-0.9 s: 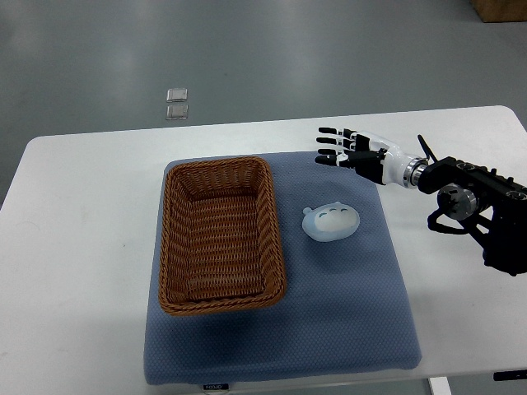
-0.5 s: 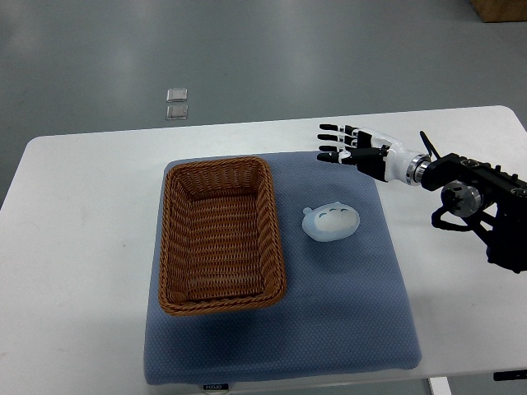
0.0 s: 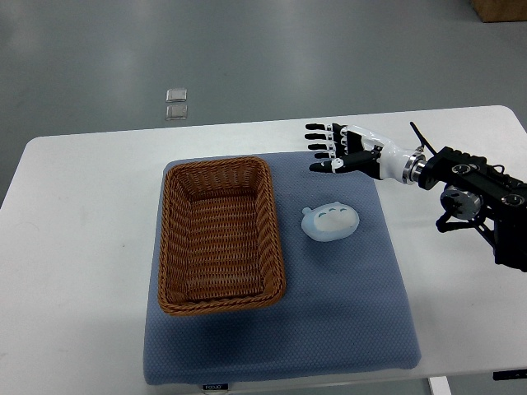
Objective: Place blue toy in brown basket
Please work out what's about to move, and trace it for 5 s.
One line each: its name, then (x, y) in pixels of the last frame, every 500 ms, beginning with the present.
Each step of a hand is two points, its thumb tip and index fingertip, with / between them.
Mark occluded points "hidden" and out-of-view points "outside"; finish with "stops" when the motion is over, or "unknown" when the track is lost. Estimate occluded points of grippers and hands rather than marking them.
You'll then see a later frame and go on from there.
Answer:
light blue plush toy: (331, 222) (331, 222) (331, 222) (331, 222) (336, 221) (310, 194) (241, 179) (200, 216) (200, 227) (200, 233) (200, 233)
black and white robot hand: (310, 168)/(315, 156) (342, 225)/(304, 184) (341, 240)/(296, 194) (339, 244)/(301, 206) (335, 230)/(314, 210) (307, 197)/(291, 181) (239, 183)/(224, 163) (198, 216)/(188, 191) (206, 213)/(202, 173) (227, 180)/(232, 152) (283, 160)/(283, 144)

